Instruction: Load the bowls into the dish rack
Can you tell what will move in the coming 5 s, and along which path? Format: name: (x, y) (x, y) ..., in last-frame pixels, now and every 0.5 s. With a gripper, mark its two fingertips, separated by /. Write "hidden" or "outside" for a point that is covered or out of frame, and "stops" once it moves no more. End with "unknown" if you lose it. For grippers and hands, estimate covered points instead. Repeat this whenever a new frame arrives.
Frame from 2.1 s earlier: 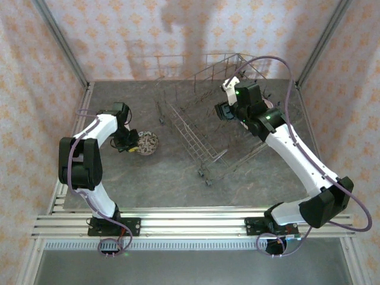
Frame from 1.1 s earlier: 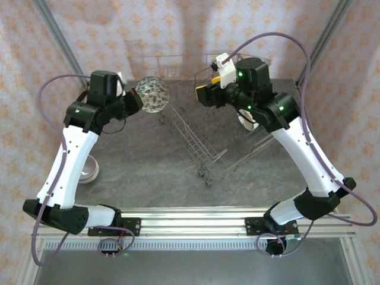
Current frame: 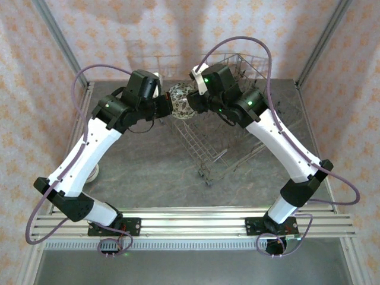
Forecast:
pink bowl with floral interior: (183, 101) (187, 101) (201, 96) (237, 82) hidden (251, 98) (250, 103) (248, 105) (247, 107) stops
robot's left gripper: (170, 105)/(170, 105) (172, 106)/(172, 106) (162, 99)/(178, 96) (134, 109)/(149, 102) (138, 114)/(152, 108) (139, 114)/(152, 107) (139, 116)/(152, 109) stops
robot's right gripper: (191, 97)/(198, 93) (197, 94)/(198, 94) (212, 88)/(214, 88) (257, 80)/(258, 80) (261, 92)/(262, 92) (256, 98)/(257, 97) (254, 97)/(255, 96) (254, 101)/(254, 100) (249, 104)/(250, 104) stops

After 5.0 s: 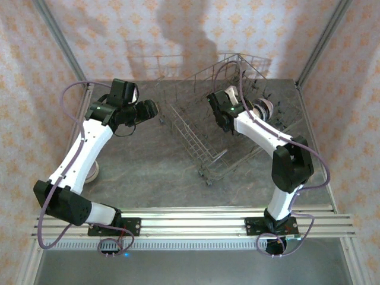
pink bowl with floral interior: (245, 107) (245, 107) (245, 107) (245, 107) (245, 108) (242, 111) (242, 113) stops
robot's right gripper: (249, 106)/(250, 106) (249, 103)/(250, 103) (249, 100)/(249, 100) (248, 98)/(249, 97) (248, 98)/(249, 97) (245, 103)/(245, 102) (246, 105)/(246, 104) (244, 107)/(245, 106) stops

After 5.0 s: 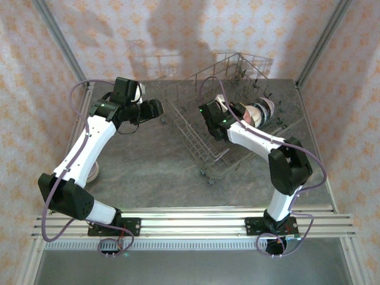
pink bowl with floral interior: (241, 115) (240, 116) (239, 116) (238, 117) (238, 118) (238, 119) (236, 123) (236, 124) stops
robot's left gripper: (148, 116)/(160, 110) (148, 116)/(160, 110) (148, 115)/(161, 110) (148, 115)/(161, 110) (148, 115)/(161, 110) (149, 114)/(161, 109) (149, 114)/(162, 109) (150, 112)/(163, 106) (148, 113)/(161, 107) (113, 125)/(126, 115) (75, 152)/(89, 141)
robot's right gripper: (243, 108)/(243, 108) (241, 108)/(241, 107) (240, 108)/(240, 108) (239, 109)/(239, 109) (239, 110)/(239, 109) (239, 111)/(239, 111) (239, 116)/(240, 115) (238, 119)/(244, 110) (231, 117)/(244, 104) (228, 96)/(248, 85) (203, 98)/(222, 86)

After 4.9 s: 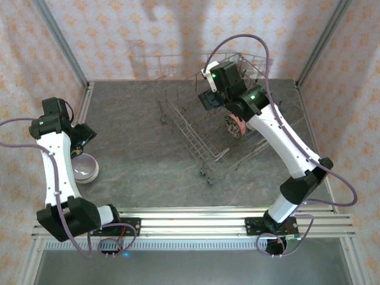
lavender bowl: (84, 167) (84, 167) (84, 167) (84, 167) (84, 166) (89, 163) (92, 160) (93, 160) (96, 159) (98, 157) (102, 146)
cream bowl: (85, 170) (85, 170) (85, 170) (85, 170) (86, 169) (91, 166) (94, 164) (95, 164) (97, 163) stops
robot's left gripper: (78, 150)/(91, 138) (64, 159)/(79, 149) (57, 165)/(74, 158) (63, 171)/(78, 166) (68, 174)/(80, 169) (74, 173)/(81, 170) (78, 172)/(89, 168) (79, 170)/(87, 167) (82, 168)/(83, 167) (85, 165)/(85, 165) (88, 157)/(89, 157)
robot's right gripper: (207, 96)/(226, 84) (197, 103)/(215, 92) (196, 112)/(212, 101) (196, 111)/(213, 100) (196, 110)/(213, 99) (196, 110)/(213, 99) stops

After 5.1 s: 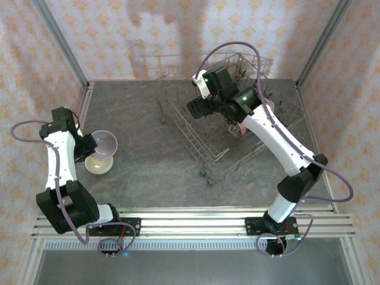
lavender bowl: (103, 144) (127, 133) (137, 128) (137, 128) (137, 127) (142, 120) (156, 102) hidden hidden hidden (243, 88)
robot's left gripper: (91, 154)/(91, 154) (116, 138)/(116, 138) (126, 137)/(127, 136) (126, 136)/(126, 136) (127, 136)/(127, 136) (126, 134)/(131, 131) (107, 115)/(121, 108) (123, 111)/(136, 106) (138, 97)/(150, 92) (134, 106)/(146, 100) (138, 110)/(149, 104)
robot's right gripper: (193, 106)/(210, 95) (156, 112)/(171, 100) (150, 126)/(162, 116) (149, 126)/(157, 119) (150, 123)/(153, 121) (153, 117)/(154, 116) (178, 87)/(179, 87) (231, 60)/(231, 60) (240, 76)/(240, 76) (250, 86)/(250, 86) (248, 87)/(248, 87)

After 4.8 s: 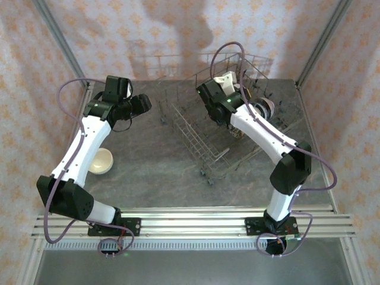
lavender bowl: (242, 93) (244, 82) (245, 77) (247, 75) (248, 74) (249, 75) (248, 76) (246, 77) (242, 80) stops
robot's left gripper: (135, 109)/(147, 104) (139, 110)/(151, 104) (141, 109)/(153, 104) (144, 106)/(157, 102) (145, 107)/(157, 103) (146, 107)/(159, 103) (148, 108)/(160, 105) stops
robot's right gripper: (247, 93)/(247, 93) (252, 75)/(252, 75) (252, 70)/(252, 70) (252, 68)/(252, 67) (251, 67)/(251, 67) (252, 68)/(252, 68) (252, 69)/(252, 69) (250, 69)/(250, 69) (246, 71)/(246, 71) stops

